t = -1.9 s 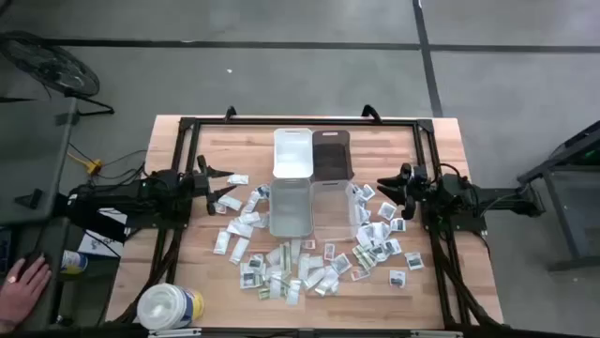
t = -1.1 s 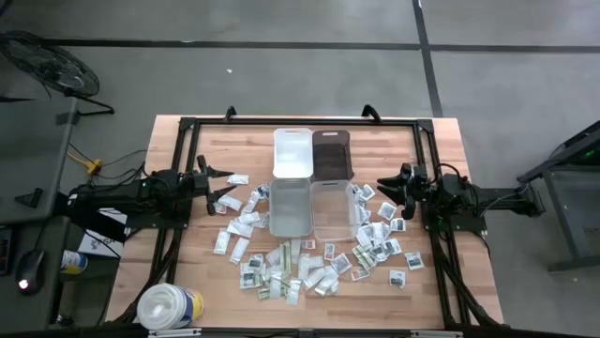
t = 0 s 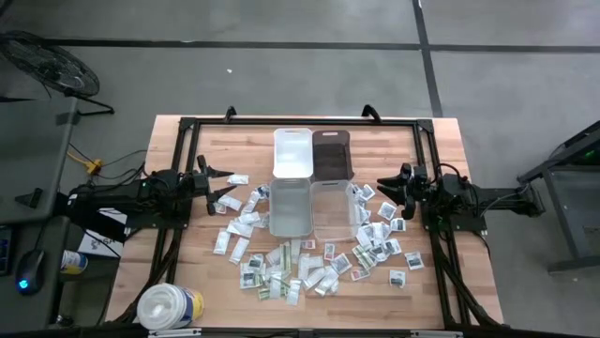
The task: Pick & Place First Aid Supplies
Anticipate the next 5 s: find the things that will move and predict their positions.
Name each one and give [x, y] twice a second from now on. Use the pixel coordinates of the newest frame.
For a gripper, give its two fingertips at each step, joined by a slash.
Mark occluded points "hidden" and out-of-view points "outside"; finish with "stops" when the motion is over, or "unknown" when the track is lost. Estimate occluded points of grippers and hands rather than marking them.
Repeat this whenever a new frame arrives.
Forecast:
robot's right gripper: [377, 187]/[378, 181] [377, 187]/[378, 181] [377, 187]/[378, 181] [377, 187]/[378, 181] [377, 189]/[377, 184] [384, 181]/[386, 176] [402, 174]/[408, 170] [410, 172]/[417, 168] [399, 178]/[413, 173] [396, 176]/[410, 172] [403, 178]/[417, 174]

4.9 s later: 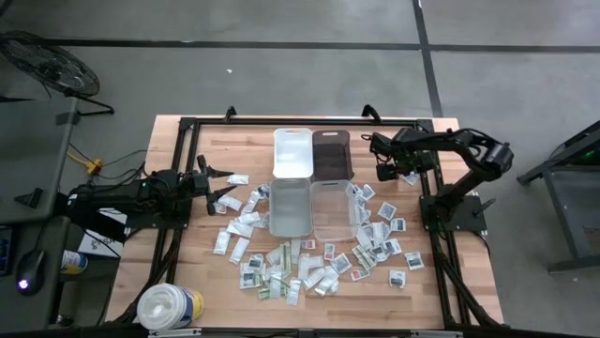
small square white packet: [410, 177] [410, 177] [409, 177] [407, 177] [406, 177] [400, 176] [375, 170] [356, 168] [345, 165] [338, 162] [336, 170]
robot's right gripper: [402, 177]/[417, 173] [403, 181]/[415, 178] [404, 180]/[413, 178] [403, 180]/[409, 179] [405, 180]/[405, 180] [397, 176]/[397, 176] [373, 166]/[373, 166] [361, 167]/[361, 167] [343, 156]/[343, 156] [339, 158]/[339, 158] [338, 156]/[342, 156]

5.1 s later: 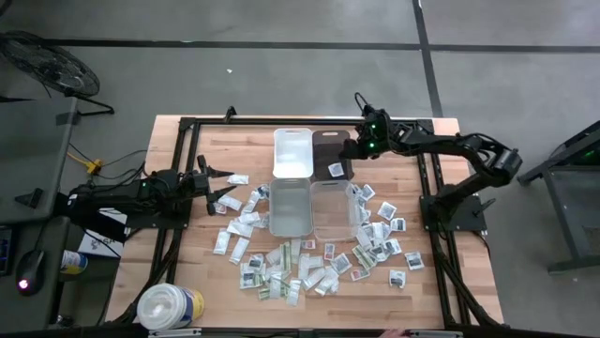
robot's right gripper: [338, 154]/[342, 155] [364, 172]/[369, 171] [364, 189]/[369, 188] [357, 192]/[362, 191] [352, 193]/[357, 193] [352, 189]/[357, 189] [353, 190]/[356, 189] [355, 190]/[355, 190] [353, 192]/[354, 192] stops

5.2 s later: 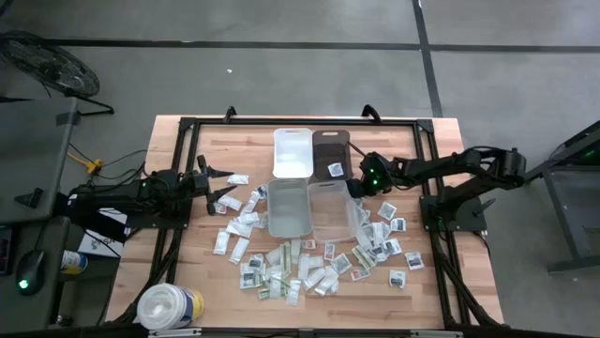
small square white packet: [350, 190] [350, 190] [354, 186] [357, 183] [349, 164] [339, 162] [337, 164] [337, 173] stops
robot's right gripper: [349, 194]/[353, 193] [351, 193]/[351, 193] [359, 193]/[359, 193] [362, 186]/[362, 186] [354, 161]/[354, 161] [341, 162]/[341, 162] [341, 165]/[341, 165] [343, 163]/[347, 158] [368, 180]/[372, 174] [364, 189]/[362, 181] [363, 189]/[361, 182]

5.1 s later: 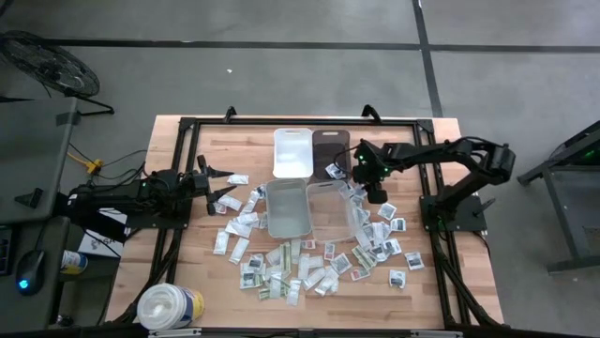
small square white packet: [362, 192] [362, 192] [363, 192] [363, 195] [365, 192] [355, 192] [346, 195] [336, 198] [333, 200] stops
robot's right gripper: [362, 189]/[361, 182] [364, 187]/[363, 186] [369, 184]/[369, 184] [367, 193]/[367, 193] [371, 190]/[371, 190] [358, 190]/[358, 190] [344, 191]/[344, 191] [340, 192]/[340, 192] [340, 194]/[340, 191] [368, 186]/[373, 181] [393, 201]/[399, 197]

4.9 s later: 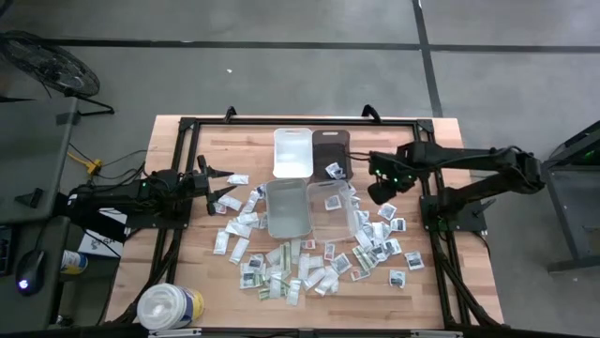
small square white packet: [397, 224] [397, 224] [397, 224] [399, 225] [399, 227] [397, 225] [390, 218] [383, 210] hidden hidden hidden
robot's right gripper: [390, 194]/[397, 190] [397, 218]/[404, 216] [391, 222]/[398, 221] [390, 223]/[397, 221] [395, 226]/[396, 225] [392, 225]/[393, 225] [386, 215]/[386, 215] [378, 209]/[378, 209] [349, 207]/[349, 207] [337, 214]/[337, 214] [337, 216]/[335, 212]

